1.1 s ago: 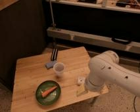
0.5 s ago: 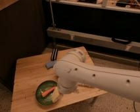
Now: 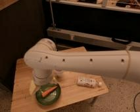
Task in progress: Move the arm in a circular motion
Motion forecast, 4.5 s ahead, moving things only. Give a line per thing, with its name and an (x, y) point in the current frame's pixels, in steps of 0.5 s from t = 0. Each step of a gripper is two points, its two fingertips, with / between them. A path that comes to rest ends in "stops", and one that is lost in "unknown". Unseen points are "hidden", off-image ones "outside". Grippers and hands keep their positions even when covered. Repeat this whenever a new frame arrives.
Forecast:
robot's right gripper: (31, 93)/(52, 82) (34, 76)/(53, 68) (51, 64)/(67, 59) (70, 60)/(86, 57) (78, 61)/(93, 60) (82, 68)/(99, 67) (79, 83)/(98, 83) (60, 95)/(80, 89) (38, 92)/(58, 82) (32, 90)/(51, 78)

